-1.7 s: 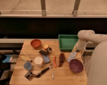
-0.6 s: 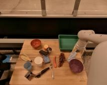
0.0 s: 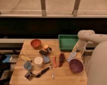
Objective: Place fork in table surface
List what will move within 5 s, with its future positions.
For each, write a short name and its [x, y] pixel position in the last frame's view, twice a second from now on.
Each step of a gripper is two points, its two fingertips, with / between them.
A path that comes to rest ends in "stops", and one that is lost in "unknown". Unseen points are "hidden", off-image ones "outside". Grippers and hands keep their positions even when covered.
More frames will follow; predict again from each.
black-handled brush: [36, 74] [36, 74] [36, 74] [36, 74] [36, 74] [36, 74] [36, 74] [36, 74] [37, 75] [37, 76] [37, 77]
robot's right gripper: [73, 52]/[82, 55] [73, 52]/[82, 55] [65, 50]/[74, 50] [54, 55]/[63, 53] [54, 62]/[63, 59] [54, 63]/[63, 61] [52, 64]/[61, 61] [48, 67]/[57, 63] [48, 70]/[56, 67] stops

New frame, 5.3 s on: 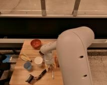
robot's right gripper: [48, 70]/[56, 67] [48, 70]/[56, 67] [48, 70]/[56, 67] [48, 70]/[56, 67] [48, 70]/[56, 67] [48, 70]/[56, 67] [48, 70]/[56, 67] [48, 70]/[56, 67] [48, 70]/[56, 67] [48, 70]/[56, 67] [50, 72]/[58, 69]

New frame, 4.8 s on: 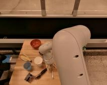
silver metal fork: [52, 71] [52, 71] [52, 71] [52, 71] [51, 71] [51, 69] [52, 66] [51, 61] [51, 62] [52, 64] [51, 69]
black-handled brush: [36, 76] [36, 76] [36, 76] [36, 75] [36, 73] stops
robot's right gripper: [49, 71]/[58, 67] [50, 73]/[59, 71] [48, 74]/[57, 71] [50, 72]/[54, 71] [52, 71]/[52, 71] [52, 70]/[53, 70] [53, 66]/[54, 66] [53, 62]/[54, 62] [53, 63]/[54, 63] [53, 65]/[54, 65] [52, 69]/[53, 69]

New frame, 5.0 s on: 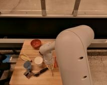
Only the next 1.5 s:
silver metal fork: [51, 69] [50, 72] stops
robot's right gripper: [52, 69]/[53, 69] [49, 72]/[53, 71] [46, 73]/[57, 69] [46, 71]/[58, 67]

